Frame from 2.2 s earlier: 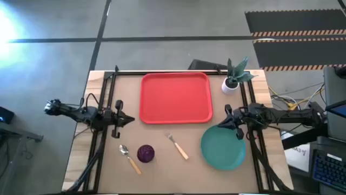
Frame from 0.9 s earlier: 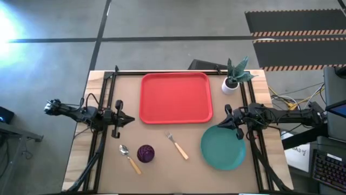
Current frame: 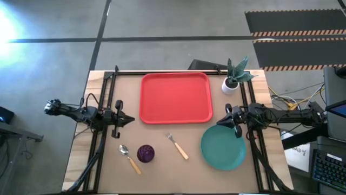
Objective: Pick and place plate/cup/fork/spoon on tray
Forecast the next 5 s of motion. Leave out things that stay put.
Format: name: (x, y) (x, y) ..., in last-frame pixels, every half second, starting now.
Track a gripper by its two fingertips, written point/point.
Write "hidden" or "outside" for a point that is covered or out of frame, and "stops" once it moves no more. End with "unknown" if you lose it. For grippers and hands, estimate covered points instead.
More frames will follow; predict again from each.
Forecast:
robot's left gripper: (135, 120)/(135, 120) (135, 120)/(135, 120) (135, 120)/(135, 120) (135, 120)/(135, 120) (135, 120)/(135, 120) (133, 118)/(133, 118) (121, 109)/(121, 109) stops
robot's right gripper: (215, 124)/(215, 124) (215, 111)/(214, 111) (225, 98)/(225, 98) (222, 97)/(222, 97) (220, 93)/(220, 93) (218, 93)/(218, 92) (218, 93)/(218, 92) (218, 93)/(218, 92) (218, 93)/(218, 93) (219, 88)/(219, 88) (217, 94)/(218, 91)

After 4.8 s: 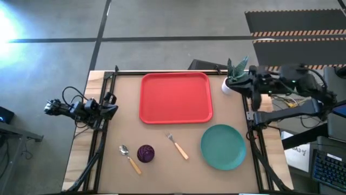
teal round plate: (223, 147) (223, 147) (223, 147) (223, 147) (223, 147) (223, 147) (223, 147) (220, 147) (214, 148) (209, 148) (190, 132)
robot's right gripper: (216, 91)/(216, 90) (224, 105)/(227, 102) (224, 123)/(227, 119) (226, 135)/(228, 130) (220, 134)/(222, 129) (216, 131)/(218, 127) (219, 128)/(220, 124) (220, 130)/(221, 126) (219, 131)/(220, 129) (213, 130)/(213, 130) (202, 113)/(202, 113)

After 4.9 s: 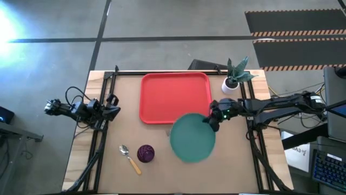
teal round plate: (192, 138) (182, 107) (177, 105) (180, 104) (183, 103) (185, 103) stops
robot's left gripper: (121, 110)/(121, 110) (122, 110)/(122, 110) (122, 110)/(122, 110) (122, 110)/(122, 110) (123, 111)/(123, 111) (124, 111)/(124, 111) (124, 111)/(124, 111) (132, 107)/(132, 107) (144, 113)/(144, 113) (149, 126)/(150, 128) (141, 139)/(142, 142)
robot's right gripper: (202, 120)/(202, 120) (197, 96)/(197, 96) (190, 93)/(191, 93) (189, 92)/(189, 92) (197, 95)/(197, 94) (199, 94)/(199, 94) (199, 93)/(201, 91) (188, 82)/(190, 80) (184, 75)/(186, 71) (186, 77)/(187, 74) (186, 77)/(187, 74)

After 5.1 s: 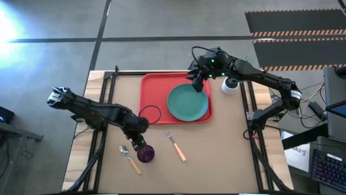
purple plastic cup: (145, 154) (145, 154) (145, 154) (146, 153) (149, 139) (147, 92) (144, 78) (146, 81) (151, 80) (151, 82) (151, 84)
robot's left gripper: (140, 141)/(142, 144) (140, 143)/(142, 146) (141, 145)/(142, 148) (142, 147)/(143, 149) (151, 137)/(151, 137) (139, 86)/(139, 86) (141, 69)/(141, 69) (143, 76)/(143, 76) (147, 75)/(147, 75) (148, 77)/(148, 77) (148, 79)/(148, 79)

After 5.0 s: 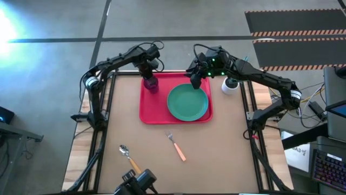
robot's left gripper: (148, 79)/(148, 79) (148, 78)/(148, 79) (147, 68)/(149, 70) (140, 65)/(142, 67) (139, 74)/(141, 76) (137, 77)/(139, 80) stops
robot's right gripper: (184, 74)/(186, 71) (184, 74)/(186, 71) (186, 77)/(188, 74) (192, 92)/(194, 90) (192, 107)/(194, 104) (186, 110)/(187, 107) (176, 106)/(177, 103) (198, 95)/(198, 95) (203, 97)/(203, 97) (204, 95)/(204, 95) (212, 93)/(212, 93)

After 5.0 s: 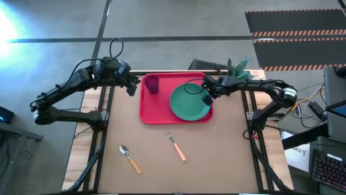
robot's right gripper: (212, 93)/(212, 93) (209, 96)/(209, 96) (204, 93)/(204, 93) (210, 95)/(210, 95) (206, 96)/(206, 96) (206, 95)/(206, 95) (208, 97)/(208, 97) (203, 98)/(203, 98) (205, 99)/(205, 99) (205, 95)/(205, 95) (202, 92)/(202, 92)

